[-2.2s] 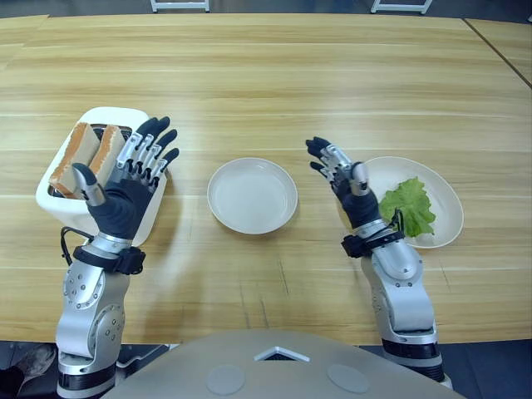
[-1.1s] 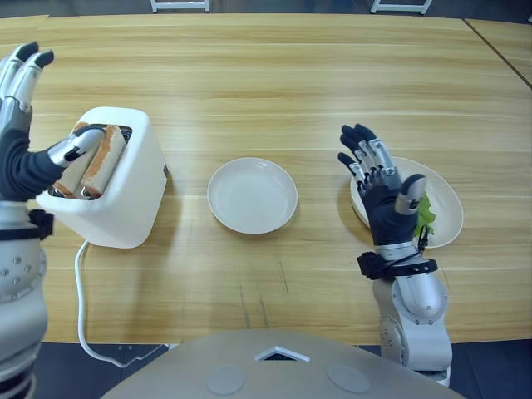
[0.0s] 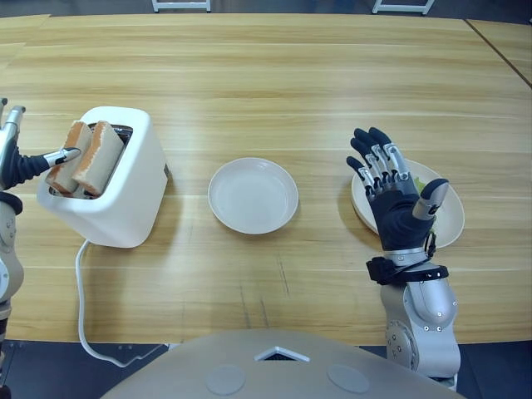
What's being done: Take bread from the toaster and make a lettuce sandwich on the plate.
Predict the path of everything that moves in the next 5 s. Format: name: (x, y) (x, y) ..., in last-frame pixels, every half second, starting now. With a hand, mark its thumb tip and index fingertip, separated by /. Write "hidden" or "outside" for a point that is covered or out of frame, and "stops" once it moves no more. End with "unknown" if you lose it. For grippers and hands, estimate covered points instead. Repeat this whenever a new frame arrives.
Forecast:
slice of white bread: (75, 161) (75, 161) (75, 161) (76, 160) (43, 90) (73, 77) (144, 100) (216, 124) (234, 157) (238, 193) (239, 214)
slice of white bread: (100, 160) (102, 163) (105, 166) stops
small round plate: (252, 195) (252, 195) (252, 195) (252, 195) (252, 195) (251, 200) (249, 207) (246, 215) (246, 216) (246, 217) (243, 226)
left robot hand: (78, 151)/(22, 109) (78, 151)/(35, 117) (78, 150)/(47, 124) (77, 150)/(59, 132) (31, 95)/(19, 70) (56, 83)/(49, 57) (129, 101)/(125, 76) (202, 118)/(201, 95) (228, 149)/(230, 129) (241, 183)/(247, 165) (246, 202)/(256, 186)
right robot hand: (446, 181)/(372, 129) (445, 183)/(371, 130) (444, 184)/(371, 131) (442, 185)/(371, 131) (437, 186)/(372, 132) (395, 210)/(342, 158) (329, 251)/(292, 200) (262, 291)/(241, 243) (291, 272)/(276, 220) (344, 237)/(332, 181) (352, 225)/(343, 168)

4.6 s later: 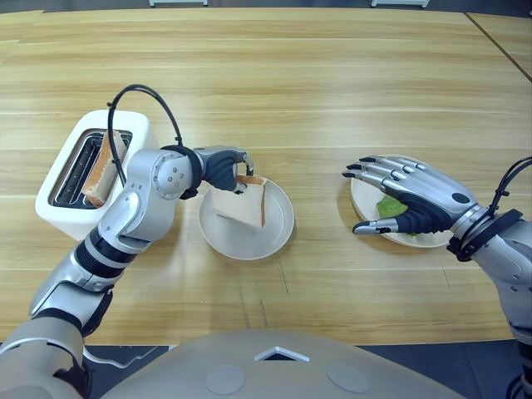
slice of white bread: (239, 200) (239, 217) (239, 234) (249, 242) (258, 231) (257, 222) stops
green lettuce leaf: (407, 207) (407, 207) (407, 207) (407, 207) (407, 207) (407, 207) (405, 199) (402, 188) (391, 183) (350, 201) (325, 212)
small round plate: (246, 217) (242, 229) (238, 241) (246, 247) (256, 234) (256, 224) stops
left robot hand: (244, 190)/(250, 173) (247, 205)/(257, 189) (250, 220)/(264, 205) (261, 223)/(270, 207) (275, 208)/(258, 188) (284, 167)/(261, 140) (217, 144)/(182, 109) (132, 127)/(81, 84) (71, 119)/(9, 71) (104, 150)/(51, 110) (120, 171)/(78, 142)
right robot hand: (354, 230)/(343, 174) (351, 224)/(343, 167) (349, 217)/(343, 161) (349, 216)/(345, 159) (369, 209)/(374, 158) (395, 216)/(411, 175) (404, 206)/(416, 174) (408, 191)/(413, 167) (397, 181)/(397, 163) (327, 187)/(323, 170) (296, 199)/(295, 170)

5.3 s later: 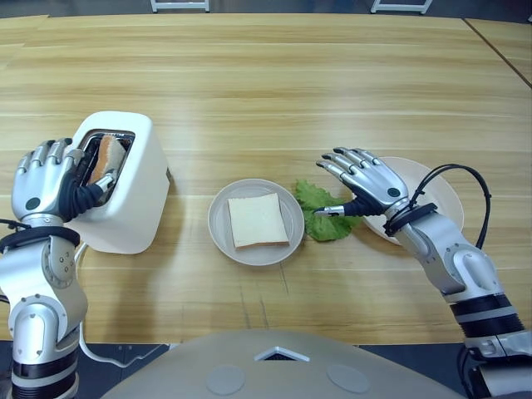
slice of white bread: (106, 170) (103, 169) (97, 163) (91, 154) (85, 145) (84, 137) (90, 118) (118, 113) (228, 163) (263, 198) (254, 205)
green lettuce leaf: (325, 212) (323, 211) (308, 210) (285, 208) (265, 208) (261, 217) stops
left robot hand: (113, 175)/(81, 154) (110, 172)/(81, 158) (100, 163)/(77, 152) (88, 148)/(65, 136) (79, 134)/(55, 121) (79, 125)/(56, 110) (85, 103)/(63, 87) (112, 94)/(94, 77) (225, 137)/(216, 124) (264, 174)/(258, 163) (251, 188)/(245, 174)
right robot hand: (314, 212)/(318, 164) (331, 222)/(330, 190) (326, 219)/(322, 198) (305, 213)/(300, 193) (286, 210)/(280, 193) (282, 223)/(275, 203) (285, 223)/(280, 185) (293, 227)/(287, 168) (314, 250)/(303, 161) (285, 297)/(258, 222) (265, 280)/(246, 225)

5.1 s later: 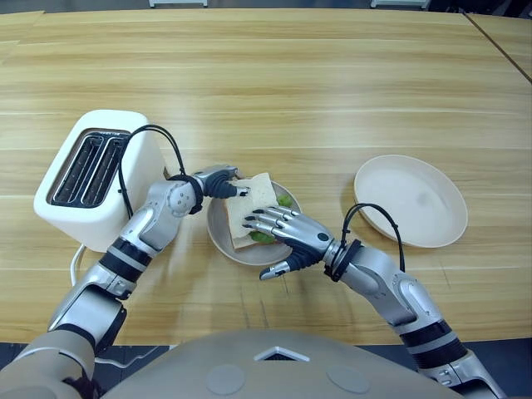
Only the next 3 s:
slice of white bread: (254, 221) (261, 219) (269, 216) (269, 216) (263, 187) (265, 164) (265, 150)
slice of white bread: (253, 206) (261, 201) (270, 196) (270, 196) (264, 170) (267, 147) (269, 133)
green lettuce leaf: (263, 215) (273, 212) (283, 209) (283, 209) (275, 182) (277, 159) (278, 145)
small round plate: (255, 222) (262, 219) (269, 215) (269, 215) (264, 185) (267, 161) (269, 146)
left robot hand: (249, 191)/(242, 176) (255, 211)/(255, 163) (262, 230)/(268, 149) (238, 306)/(243, 298) (251, 239)/(254, 227) (260, 244)/(263, 214) (265, 247)/(269, 206)
right robot hand: (261, 277)/(244, 225) (291, 253)/(269, 186) (321, 229)/(294, 146) (288, 307)/(282, 298) (258, 257)/(262, 247) (271, 238)/(267, 213) (278, 226)/(269, 193)

